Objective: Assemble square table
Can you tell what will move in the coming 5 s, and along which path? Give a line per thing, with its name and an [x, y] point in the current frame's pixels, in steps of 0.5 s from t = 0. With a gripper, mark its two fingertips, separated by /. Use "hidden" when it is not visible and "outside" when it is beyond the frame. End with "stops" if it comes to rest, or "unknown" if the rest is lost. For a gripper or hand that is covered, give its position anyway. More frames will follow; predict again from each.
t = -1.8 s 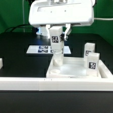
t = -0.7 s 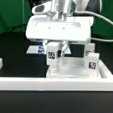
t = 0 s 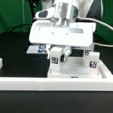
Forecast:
white tagged table leg: [56, 60] [57, 60] [57, 60] [57, 60] [56, 60] [56, 60] [57, 60] [57, 60] [56, 60] [59, 62] [58, 62]
white square tabletop: [74, 68] [73, 67] [73, 67] [73, 67] [73, 67] [73, 67] [73, 67] [72, 68] [71, 68] stops
white tagged table leg: [88, 55] [84, 54] [84, 54] [84, 54] [84, 54] [84, 54] [84, 54] [86, 55] [85, 55] [80, 53] [80, 53]
white tagged table leg: hidden hidden hidden [55, 54] [55, 54] [55, 54] [55, 54] [56, 54] [55, 54] [50, 55] [50, 55]
gripper: [53, 60]/[62, 61] [54, 60]/[63, 61] [48, 60]/[68, 62] [44, 53]/[64, 55] [38, 47]/[59, 48] [50, 56]/[70, 58] [56, 58]/[67, 59] [58, 57]/[65, 60] [60, 59]/[63, 62] [66, 61]/[66, 64] [64, 60]/[69, 65]

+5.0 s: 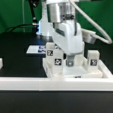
white square tabletop: [71, 68] [71, 68] [71, 68] [72, 68] [77, 69] [79, 69] stops
white tagged table leg: [93, 61] [93, 61] [94, 61] [95, 62] [98, 64] [99, 65] stops
white tagged table leg: [80, 53] [80, 53] [80, 53] [81, 54] [87, 55] [90, 56] stops
white tagged table leg: [50, 55] [50, 55] [50, 55] [52, 55] [57, 55] [59, 55] stops
gripper: [64, 60]/[69, 65] [56, 58]/[72, 62] [50, 60]/[72, 61] [55, 61]/[66, 61] [54, 62]/[60, 64] [55, 61]/[54, 64] [56, 60]/[54, 63] [57, 59]/[56, 63] [58, 54]/[68, 60] [54, 55]/[69, 60] [49, 52]/[69, 55]

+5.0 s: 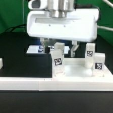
white tagged table leg: [58, 63] [58, 62] [58, 62] [58, 62] [58, 62] [58, 62] [59, 62] [60, 63] [61, 63] stops
gripper: [49, 52]/[69, 55] [47, 50]/[70, 49] [46, 50]/[67, 46] [49, 60]/[70, 59] [48, 63]/[70, 64] [48, 63]/[69, 64] [54, 63]/[63, 64] [54, 64]/[60, 67] [55, 63]/[54, 67] [57, 59]/[63, 64] [55, 56]/[70, 59]

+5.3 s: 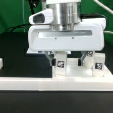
gripper: [56, 64]/[78, 64] [56, 64]/[66, 66] [55, 64]/[61, 66] [56, 63]/[54, 67] [59, 60]/[61, 65] [56, 59]/[70, 64] [54, 62]/[74, 64] [58, 62]/[66, 64] [60, 62]/[61, 65] [63, 62]/[60, 66] [63, 59]/[63, 65]

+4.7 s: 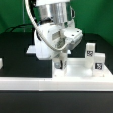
gripper: [63, 62]/[60, 66] [61, 60]/[65, 65] [55, 61]/[71, 66] [57, 62]/[67, 65] [58, 62]/[62, 65] [58, 62]/[56, 65] [61, 61]/[57, 65] [62, 61]/[56, 65] [64, 60]/[53, 68] [68, 50]/[56, 56] [68, 50]/[56, 57]

